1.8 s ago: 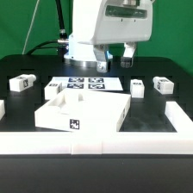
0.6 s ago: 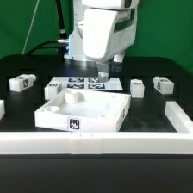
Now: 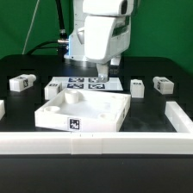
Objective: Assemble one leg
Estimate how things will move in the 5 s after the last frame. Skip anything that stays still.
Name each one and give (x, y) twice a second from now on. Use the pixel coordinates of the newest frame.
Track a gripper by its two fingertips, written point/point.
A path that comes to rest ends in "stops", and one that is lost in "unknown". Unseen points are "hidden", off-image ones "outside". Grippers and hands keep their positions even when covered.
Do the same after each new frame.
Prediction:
white square tabletop: (85, 110) (85, 110) (85, 110) (84, 110) (81, 112) (82, 112) (85, 113) (86, 113) (100, 115) (113, 116) (126, 118)
gripper: (105, 81)/(113, 73) (95, 95)/(103, 86) (93, 103)/(102, 94) (96, 103)/(103, 96) (99, 100)/(100, 99) (99, 100)/(100, 99) (104, 101)/(105, 100) (102, 100)/(102, 100) (109, 102)/(109, 101) (114, 103)/(114, 102) (124, 105)/(124, 104)

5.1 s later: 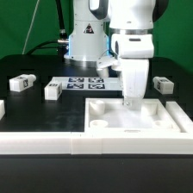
white square tabletop: (128, 118) (134, 118) stops
gripper: (126, 105)/(126, 104) (131, 105)/(131, 104) (133, 110)/(129, 100) (133, 110)/(129, 99) (142, 87)/(141, 80) (138, 87)/(146, 80) (145, 83)/(168, 79) (146, 83)/(172, 80) (159, 77)/(183, 74) (157, 76)/(181, 74) (154, 79)/(178, 79)

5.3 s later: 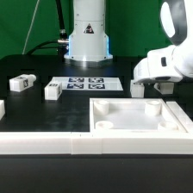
white table leg with tags: (163, 85) (163, 85) (163, 85) (162, 77) (160, 66) (158, 63) (157, 62) (159, 60) (162, 65) (164, 70) (167, 76)
gripper: (154, 83)/(177, 83) (154, 85)/(175, 84) (159, 85)/(169, 85) (159, 85)/(169, 84) (155, 59)/(166, 59) (158, 65)/(169, 64) (150, 59)/(162, 58) (154, 56)/(166, 55) (155, 59)/(168, 57) (155, 60)/(168, 58) (157, 72)/(170, 70)

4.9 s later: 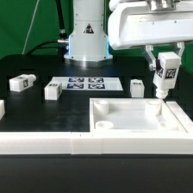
white table leg with tags: (166, 74) (170, 82) (174, 90) (173, 96) (172, 102) (172, 107) stops
gripper: (159, 69)/(172, 67) (157, 73)/(170, 72) (166, 83)/(180, 81) (167, 93)/(181, 91) (163, 97)/(177, 95) (164, 102)/(178, 100) (161, 103)/(179, 101) (154, 104)/(185, 100) (158, 89)/(190, 86) (163, 93)/outside (164, 92)/outside

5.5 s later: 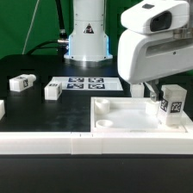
gripper: (161, 99)/(191, 90) (162, 100)/(183, 94) (165, 99)/(180, 95) (162, 99)/(179, 98) (164, 97)/(179, 101) (162, 96)/(183, 103) (157, 98)/outside (160, 102)/outside (163, 103)/(191, 97) (168, 102)/(184, 99) (164, 101)/(182, 101)

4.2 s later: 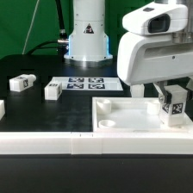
gripper: (167, 102)/(189, 98) (168, 102)/(184, 99) (164, 101)/(181, 103) (163, 100)/(176, 105) (162, 99)/(177, 106) (158, 98)/outside (156, 102)/outside (157, 104)/(189, 101) (165, 104)/(182, 102) (163, 103)/(180, 106) (162, 101)/(175, 105)

